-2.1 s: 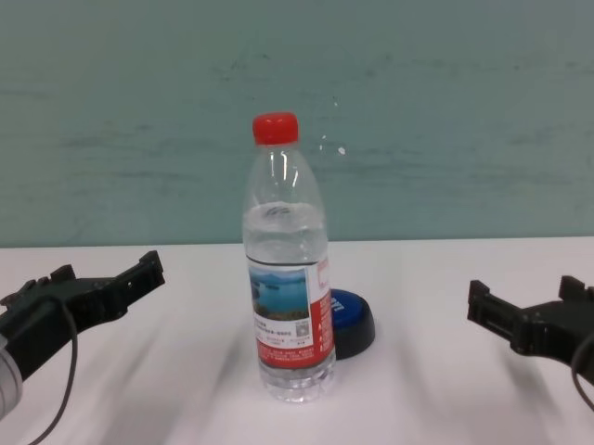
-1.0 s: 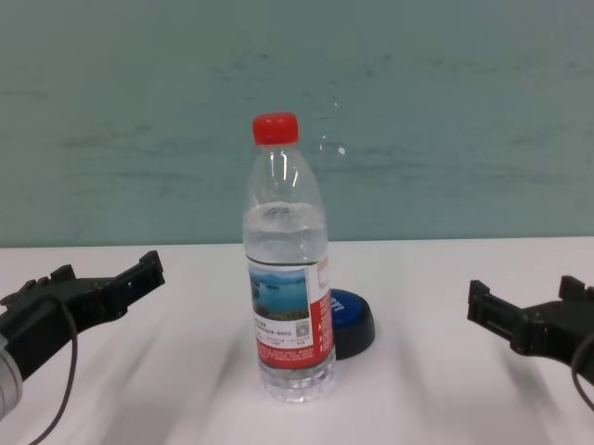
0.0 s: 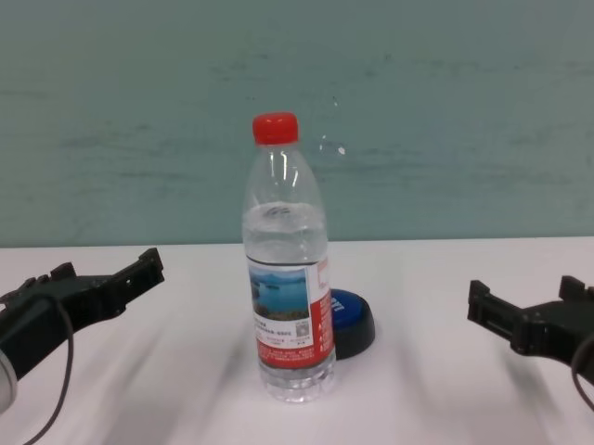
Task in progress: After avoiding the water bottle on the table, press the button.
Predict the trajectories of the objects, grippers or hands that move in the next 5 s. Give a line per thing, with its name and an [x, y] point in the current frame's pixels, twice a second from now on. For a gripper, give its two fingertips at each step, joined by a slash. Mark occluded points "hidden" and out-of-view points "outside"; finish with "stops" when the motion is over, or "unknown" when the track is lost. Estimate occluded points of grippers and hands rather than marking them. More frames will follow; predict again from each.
robot's left gripper: [46, 252]/[131, 262] [39, 256]/[125, 267] [22, 263]/[111, 276] [10, 266]/[101, 283] [18, 273]/[111, 295] [39, 287]/[131, 315] [57, 298]/[149, 329] [73, 301]/[165, 334] [85, 302]/[177, 334] [100, 304]/[191, 337] [116, 303]/[207, 336]

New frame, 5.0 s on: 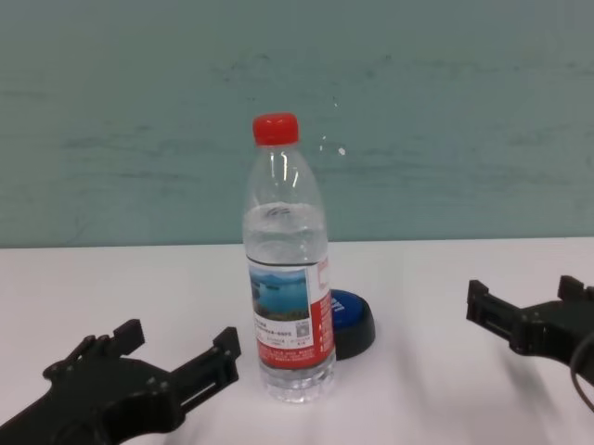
robot's left gripper: [116, 303]/[207, 336] [124, 299]/[214, 330] [128, 296]/[218, 327] [132, 295]/[222, 327] [135, 295]/[224, 326] [140, 295]/[230, 328] [149, 295]/[238, 327] [154, 290]/[242, 321] [154, 285]/[242, 315] [153, 279]/[240, 308] [151, 277]/[238, 306]

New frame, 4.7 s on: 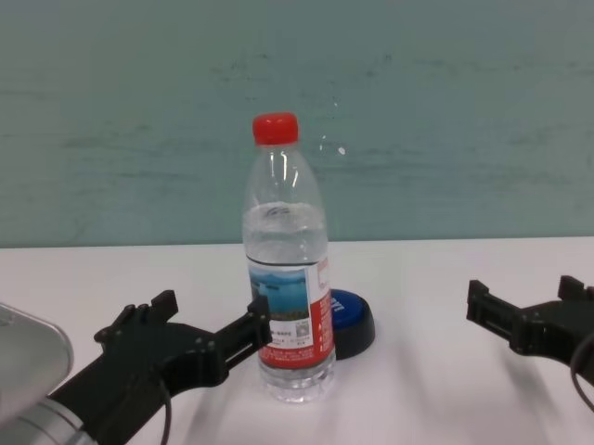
robot's left gripper: [152, 278]/[239, 306] [148, 277]/[235, 306] [129, 276]/[217, 304] [106, 273]/[195, 302] [94, 266]/[182, 295] [96, 254]/[182, 283] [93, 239]/[176, 265] [96, 230]/[178, 254] [104, 218]/[184, 242] [111, 213]/[188, 236] [117, 211]/[192, 234]

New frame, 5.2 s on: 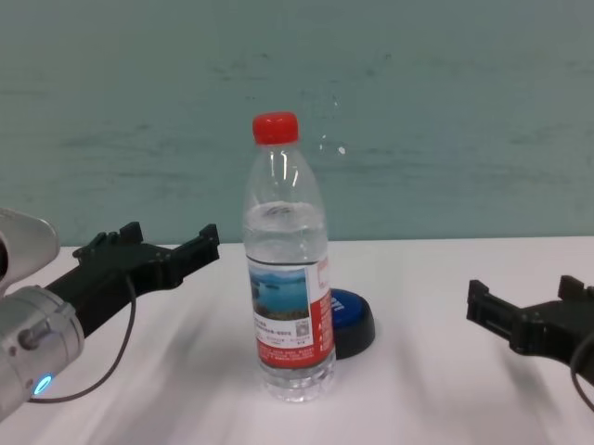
robot's left gripper: [120, 209]/[194, 232] [130, 206]/[202, 228] [138, 204]/[209, 225] [144, 203]/[214, 225] [146, 205]/[216, 227] [133, 207]/[204, 228] [93, 211]/[166, 230] [39, 211]/[119, 226] [1, 214]/[87, 229] outside/[89, 248] [25, 245]/[115, 266]

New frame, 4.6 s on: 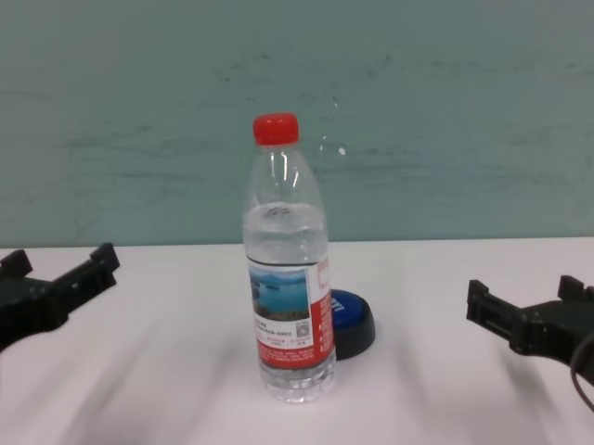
robot's left gripper: [3, 234]/[93, 252] [30, 247]/[121, 268] [52, 252]/[143, 275] [58, 254]/[148, 277] stops
robot's right gripper: [469, 271]/[555, 272] [469, 271]/[555, 272] [469, 271]/[555, 272] [468, 269]/[554, 270] [465, 257]/[546, 257] [449, 241]/[525, 240] [421, 228]/[493, 224] [395, 219]/[464, 213] [368, 218]/[434, 211] [349, 222]/[413, 214] [335, 234]/[397, 226]

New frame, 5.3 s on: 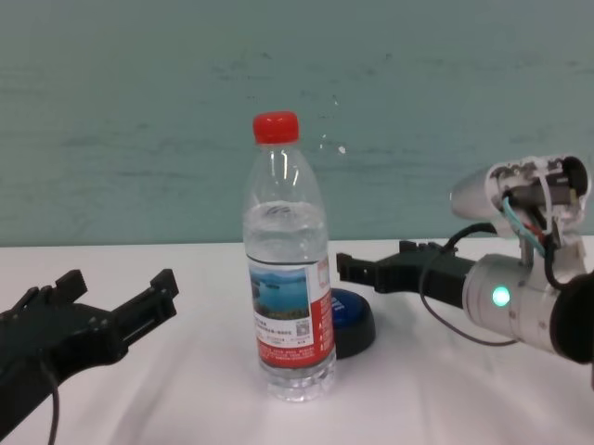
robot's right gripper: [332, 245]/[392, 238] [330, 259]/[390, 252] [331, 266]/[390, 260] [334, 264]/[394, 259] [345, 245]/[407, 241] [365, 228]/[429, 225] [387, 220]/[456, 218] [410, 223]/[484, 221] [414, 225]/[493, 221] [402, 230]/[483, 226] [392, 238]/[474, 235]

